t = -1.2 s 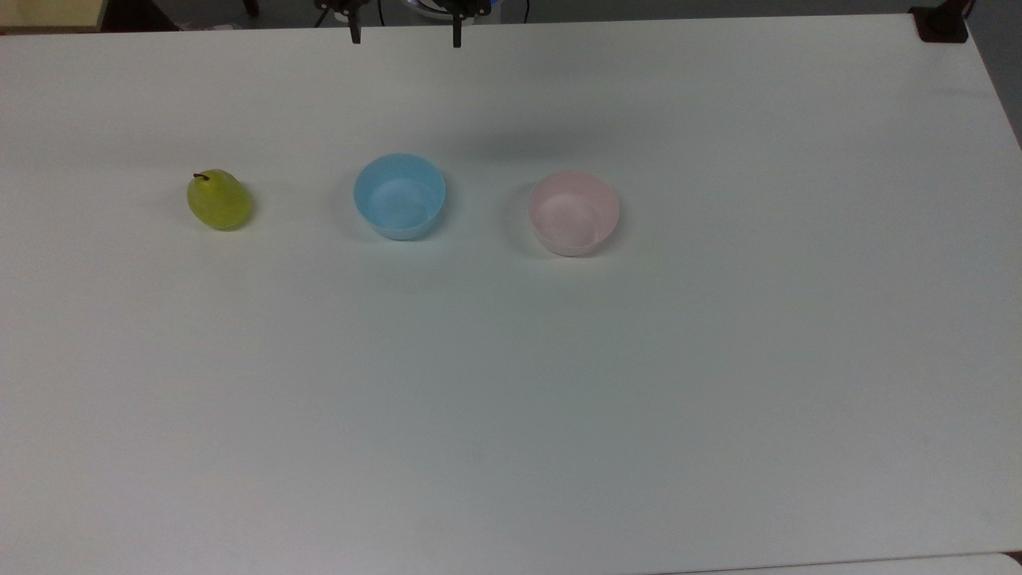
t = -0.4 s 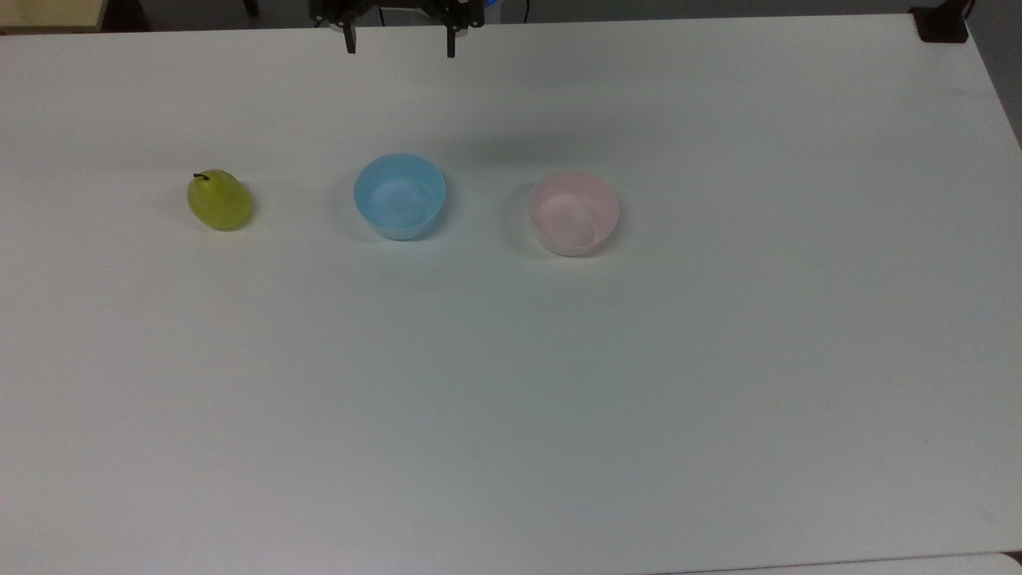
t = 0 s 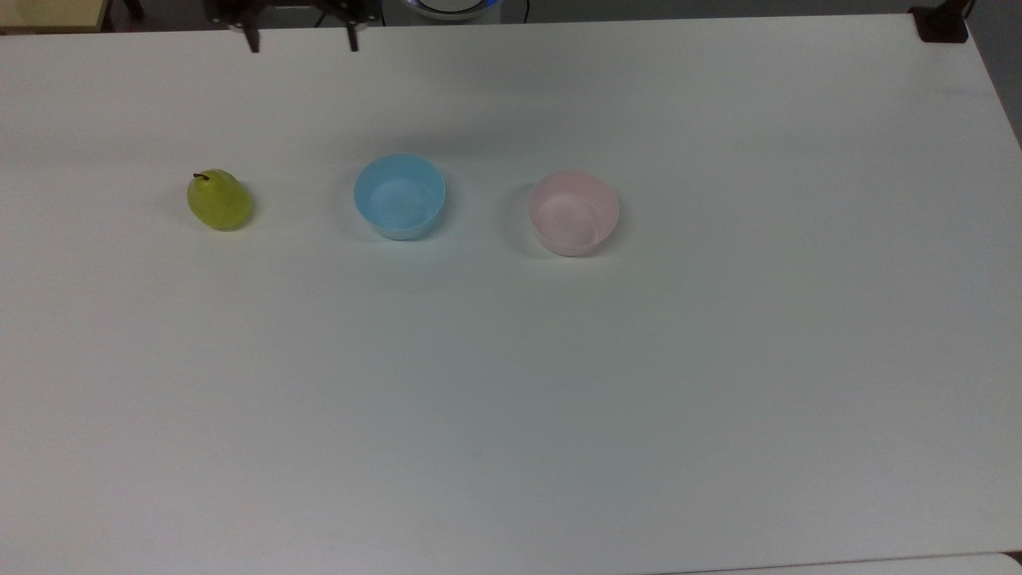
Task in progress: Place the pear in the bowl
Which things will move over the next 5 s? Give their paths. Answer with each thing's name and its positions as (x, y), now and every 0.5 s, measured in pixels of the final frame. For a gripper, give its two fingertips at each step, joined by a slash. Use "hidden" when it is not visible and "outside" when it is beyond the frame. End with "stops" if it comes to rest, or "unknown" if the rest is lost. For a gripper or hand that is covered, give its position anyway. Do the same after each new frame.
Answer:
green pear: (220, 200) (220, 200) (220, 200) (220, 200) (214, 201) (203, 185) (239, 144) (380, 143) (508, 163) (561, 187) (567, 208)
black two-finger gripper: (255, 51)/(355, 50) (171, 79)/(262, 78) (161, 135)/(244, 135) (169, 183)/(246, 183) (180, 198)/(241, 198) (169, 184)/(232, 184) (204, 141)/(272, 142) (347, 141)/(413, 139) (477, 163)/(539, 157) (531, 188)/(590, 181) (539, 204)/(602, 196)

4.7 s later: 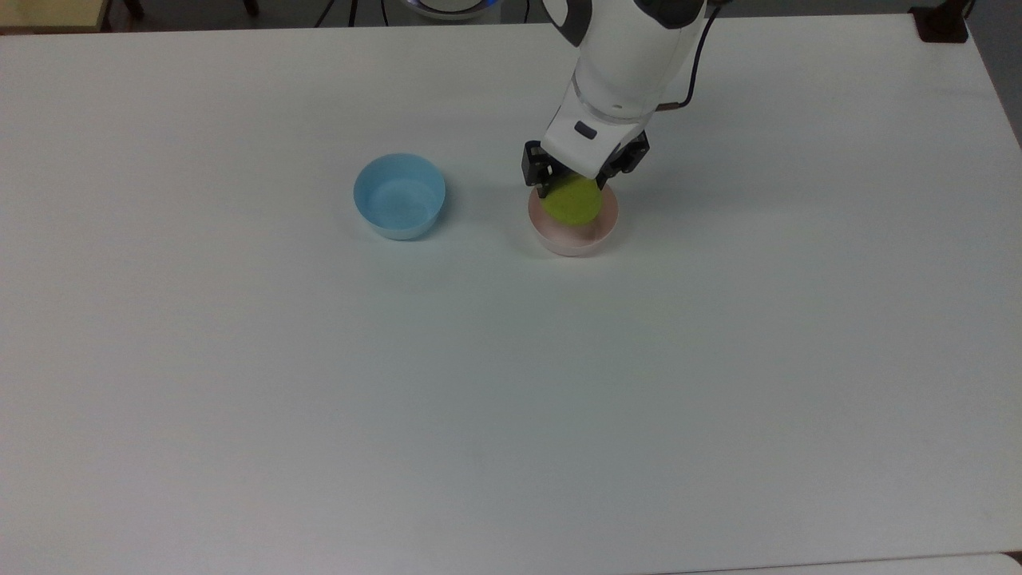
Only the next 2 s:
green pear: (572, 195) (564, 214) stops
black two-finger gripper: (541, 196)/(600, 188) (538, 208)/(603, 200) (511, 172)/(587, 166) (448, 100)/(537, 100) (390, 37)/(487, 43)

